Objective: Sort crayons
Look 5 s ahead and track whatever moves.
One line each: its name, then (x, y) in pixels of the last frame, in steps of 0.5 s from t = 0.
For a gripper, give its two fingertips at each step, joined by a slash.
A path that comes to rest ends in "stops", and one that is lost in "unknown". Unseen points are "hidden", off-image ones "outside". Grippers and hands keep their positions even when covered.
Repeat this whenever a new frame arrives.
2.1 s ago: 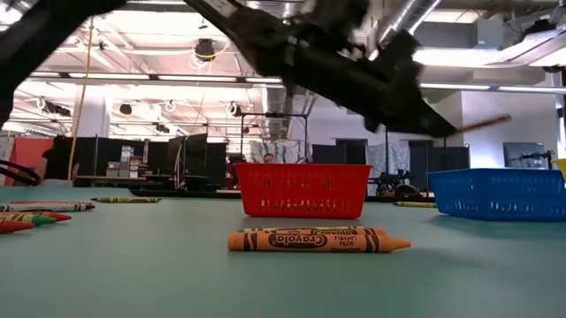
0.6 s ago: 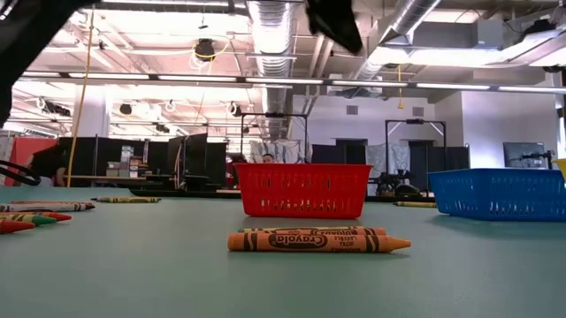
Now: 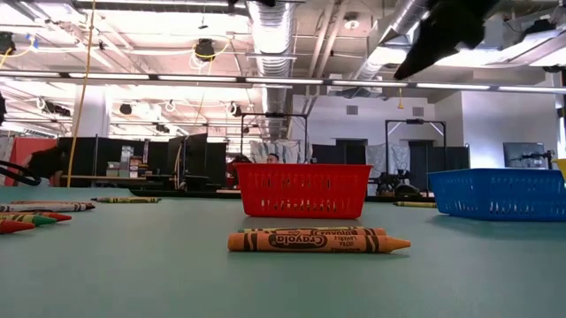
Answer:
robot's left gripper: (275, 4)/(275, 3) (216, 28)/(215, 27) (178, 88)/(177, 87) (175, 99)/(175, 98) (180, 102)/(179, 102) (182, 104)/(182, 104) (182, 105)/(182, 105) stops
robot's right gripper: (396, 77)/(397, 74) (343, 96)/(342, 97) (337, 78)/(337, 83) (380, 143)/(381, 142) (407, 171)/(410, 171) (416, 191)/(419, 191) (419, 209)/(422, 208) (421, 210)/(423, 209) (421, 211)/(423, 209) (418, 203)/(420, 202) (414, 201)/(415, 201)

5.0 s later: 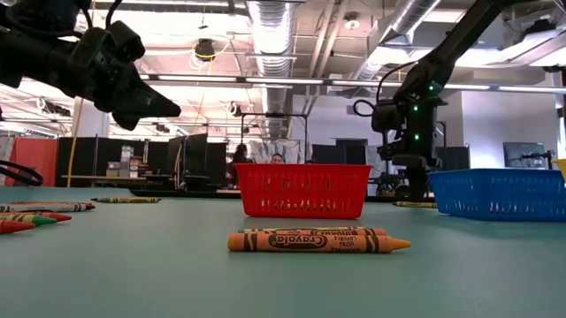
orange crayon: (418, 203) (414, 203) (410, 203) (407, 202) (391, 181) (347, 118) (377, 100) (455, 126) (485, 155) hidden hidden
robot's left gripper: (180, 109)/(179, 109) (178, 113)/(178, 113) (178, 113)/(178, 112) (178, 113)/(178, 112) (177, 116)/(177, 116) (181, 120)/(181, 120) (188, 124)/(188, 124) (191, 117)/(191, 116) (190, 119)/(190, 119) (180, 132)/(183, 130) (162, 167)/(167, 168)
robot's right gripper: (413, 202)/(415, 201) (409, 201)/(410, 201) (402, 203)/(404, 203) (410, 207)/(411, 207) (395, 180)/(395, 180) (342, 112)/(342, 112) (360, 85)/(360, 85) (477, 137)/(477, 137) (492, 159)/(488, 158) (467, 133)/(464, 133) (419, 101)/(417, 102)

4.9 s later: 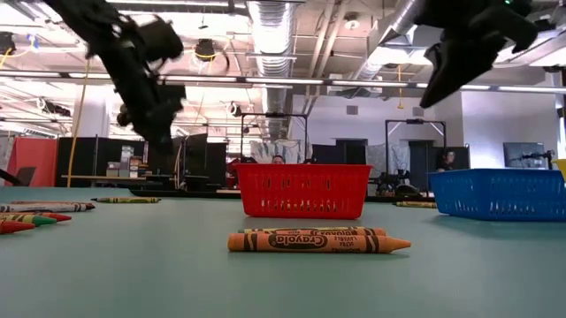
green crayon: (128, 201) (128, 201) (128, 201) (128, 201) (128, 201) (128, 201) (128, 201) (160, 179) (235, 131) (288, 133) (299, 156)
robot's left gripper: (167, 153)/(172, 153) (161, 184)/(164, 185) (164, 190)/(166, 191) (152, 190)/(153, 193) (134, 194)/(135, 196) (138, 199)/(139, 201) (135, 203)/(135, 203) (157, 188)/(157, 188) (256, 74)/(256, 74) (295, 126)/(295, 126) (306, 149)/(306, 149)
robot's right gripper: (425, 106)/(422, 106) (418, 100)/(415, 101) (414, 101)/(412, 102) (412, 102)/(410, 102) (413, 102)/(410, 102) (413, 102)/(410, 102) (413, 101)/(411, 102) (417, 108)/(415, 108) (413, 105)/(411, 105) (414, 100)/(411, 101) (416, 100)/(413, 101)

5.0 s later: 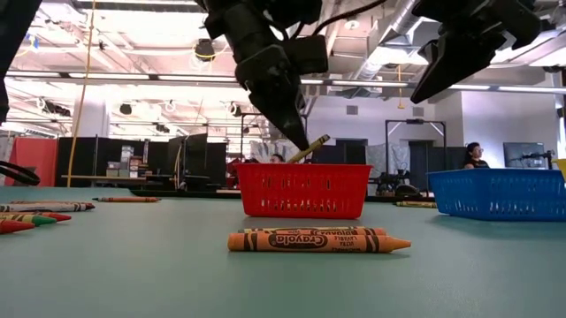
gray crayon: hidden hidden hidden hidden hidden hidden hidden hidden hidden (390, 151) (468, 112)
robot's left gripper: (306, 149)/(306, 149) (266, 143)/(263, 143) (249, 85)/(248, 81) (210, 137)/(208, 135) (195, 158)/(191, 158) (195, 158)/(192, 157) (195, 158)/(192, 156) (197, 156)/(195, 153) (207, 141)/(206, 136) (219, 123)/(219, 118) (229, 100)/(228, 95)
robot's right gripper: (416, 100)/(413, 101) (407, 96)/(405, 96) (363, 100)/(363, 100) (318, 152)/(318, 151) (316, 188)/(315, 188) (308, 189)/(306, 189) (314, 200)/(312, 199) (324, 207)/(324, 207) (333, 200)/(333, 200) (378, 131)/(378, 131) (457, 88)/(457, 88)

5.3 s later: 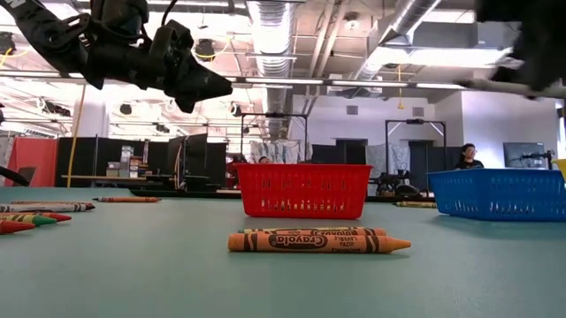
robot's left gripper: (232, 89)/(231, 84) (231, 93)/(230, 89) (231, 94)/(230, 90) (231, 94)/(230, 89) (220, 125)/(221, 122) (183, 169)/(186, 167) (180, 161)/(183, 161) (207, 140)/(210, 138) (193, 142)/(194, 136) (104, 139)/(103, 135) (64, 174)/(61, 176)
robot's right gripper: (537, 93)/(537, 93) outside outside outside outside (502, 85)/(489, 92) (444, 93)/(437, 97) (415, 91)/(411, 95) (387, 57)/(383, 61) (397, 51)/(392, 56) (383, 63)/(380, 66)

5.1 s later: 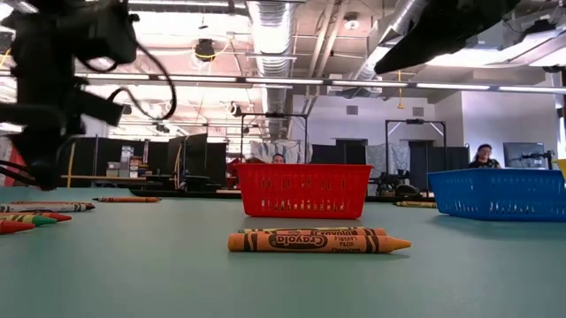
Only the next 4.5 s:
orange crayon: (48, 204) (46, 204) (44, 205) (134, 178) (256, 69) (359, 92) (461, 115) (472, 142) (464, 160) hidden
robot's left gripper: (52, 187)/(49, 188) (47, 194)/(43, 195) (32, 213)/(28, 214) (130, 181)/(130, 181) (258, 78)/(258, 77) (394, 97)/(394, 97) (476, 121)/(477, 120) (479, 129)/(480, 128) (470, 144)/(476, 140) (369, 104)/(372, 103)
robot's right gripper: (379, 67)/(376, 70) (372, 76)/(370, 79) (376, 77)/(373, 80) (387, 65)/(383, 71) (401, 51)/(396, 57) (439, 41)/(432, 46) (486, 30)/(476, 34) (498, 46)/(490, 50) (496, 44)/(490, 50) (477, 48)/(473, 54)

